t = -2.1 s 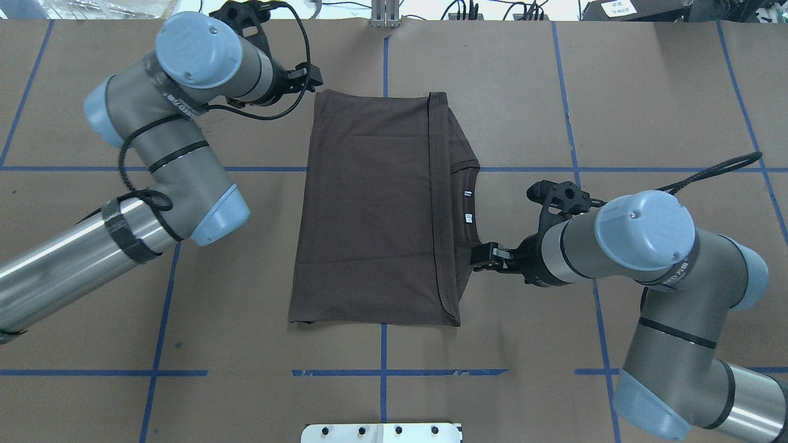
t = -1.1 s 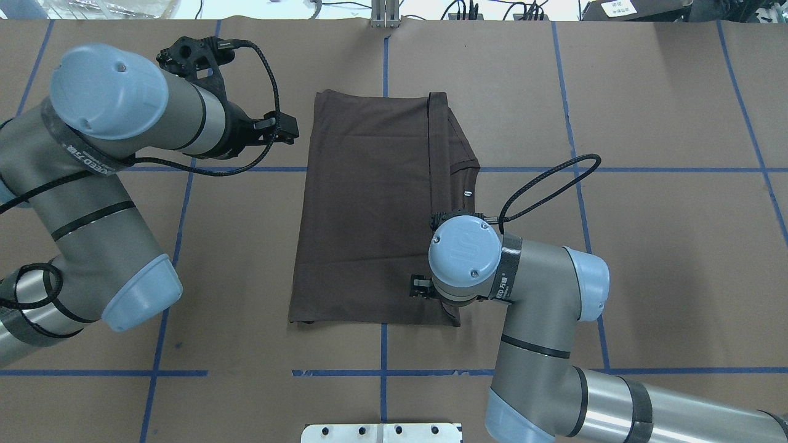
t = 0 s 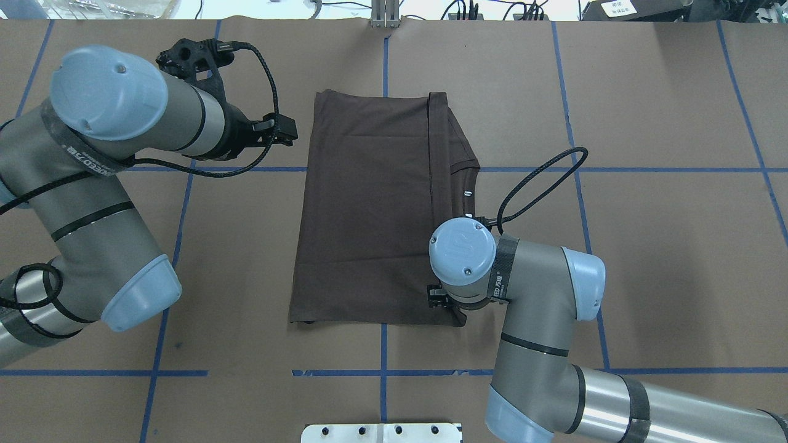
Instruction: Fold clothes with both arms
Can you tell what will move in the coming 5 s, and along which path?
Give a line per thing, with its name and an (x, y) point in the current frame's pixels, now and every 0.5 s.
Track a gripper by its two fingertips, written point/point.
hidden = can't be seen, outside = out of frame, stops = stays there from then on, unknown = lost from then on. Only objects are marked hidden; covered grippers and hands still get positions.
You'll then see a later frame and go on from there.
robot's right gripper: (451, 304)/(498, 299) (475, 296)/(523, 291) (455, 286)/(503, 278) (430, 279)/(476, 270) (433, 289)/(479, 279) (437, 292)/(482, 282) (445, 292)/(490, 283) (441, 291)/(486, 282) (439, 294)/(485, 285) stops

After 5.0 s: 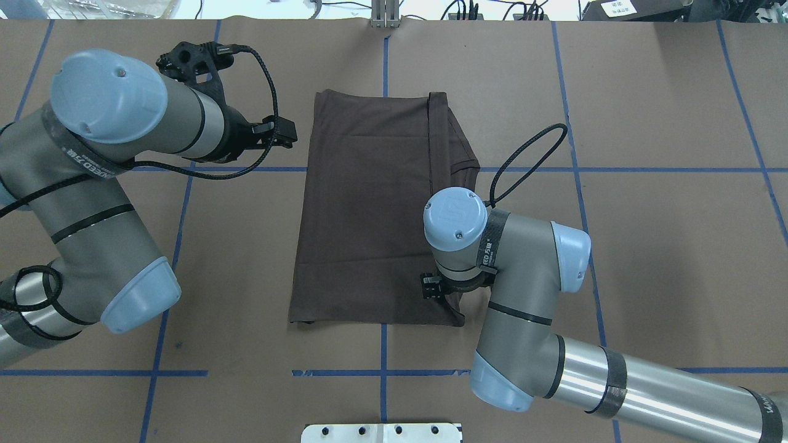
robot's left gripper: (237, 153)/(288, 142) (238, 153)/(289, 142) (238, 152)/(289, 141) (240, 156)/(290, 144) (261, 236)/(307, 214) (278, 311)/(318, 285) (282, 329)/(320, 303) (288, 323)/(314, 305) (297, 315)/(306, 309) (303, 312)/(305, 311) (305, 312)/(307, 311)
robot's right gripper: (444, 297)/(489, 288) (452, 291)/(497, 283) (473, 285)/(519, 278) (484, 261)/(532, 255) (459, 248)/(511, 243) (444, 242)/(497, 241) (441, 241)/(494, 241) (441, 241)/(493, 240) (441, 241)/(493, 241) (440, 244)/(492, 246) (415, 278)/(463, 299)

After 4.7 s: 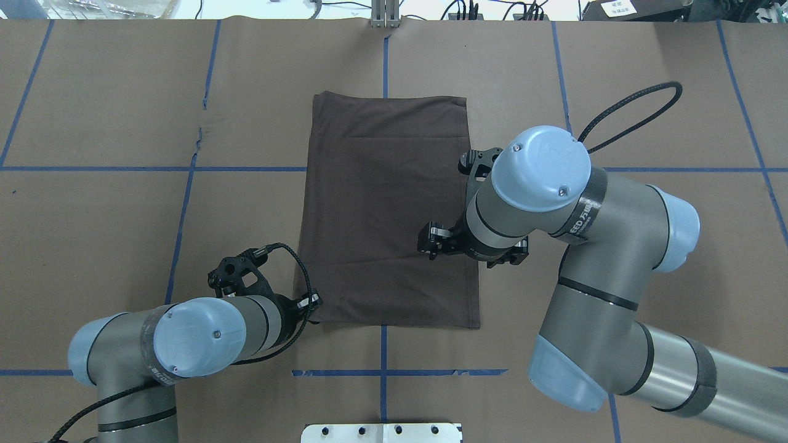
dark brown T-shirt: (389, 212) (389, 212) (389, 212) (389, 212) (389, 212) (389, 212) (389, 212) (389, 212) (389, 213) (388, 214) (381, 240)
robot's left gripper: (304, 312)/(306, 311) (306, 312)/(307, 311) (306, 312)/(308, 311) (306, 312)/(308, 311) (307, 312)/(308, 311) (307, 312)/(309, 310) (307, 311)/(308, 310) (307, 311)/(309, 310) (307, 311)/(309, 310) (309, 310)/(310, 309) (311, 343)/(313, 342)
robot's right gripper: (433, 256)/(485, 263) (411, 285)/(454, 313) (421, 295)/(456, 329) (424, 302)/(457, 336) (426, 302)/(459, 337) (426, 302)/(459, 336) (428, 304)/(454, 331) (429, 304)/(447, 323) (432, 309)/(436, 312) (425, 303)/(427, 305) (430, 323)/(431, 325)

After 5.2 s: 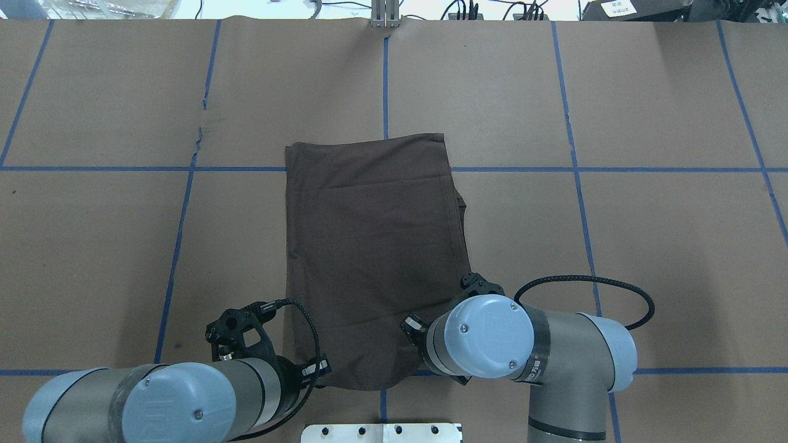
dark brown T-shirt: (376, 260) (369, 262) (368, 244) (367, 224) (366, 214) (368, 194) (376, 171) stops
robot's left gripper: (310, 372)/(312, 371) (303, 377)/(305, 376) (297, 284)/(299, 282) (289, 201)/(291, 200) (289, 188)/(290, 187) (279, 124)/(282, 122) (227, 83)/(263, 65) (192, 83)/(236, 69) (57, 78)/(108, 77) outside outside
robot's right gripper: (424, 348)/(426, 350) (420, 340)/(422, 342) (415, 263)/(417, 264) (402, 199)/(403, 200) (392, 179)/(394, 180) (401, 129)/(403, 131) (426, 79)/(453, 96) (475, 50)/(517, 66) (661, 61)/(706, 62) outside outside

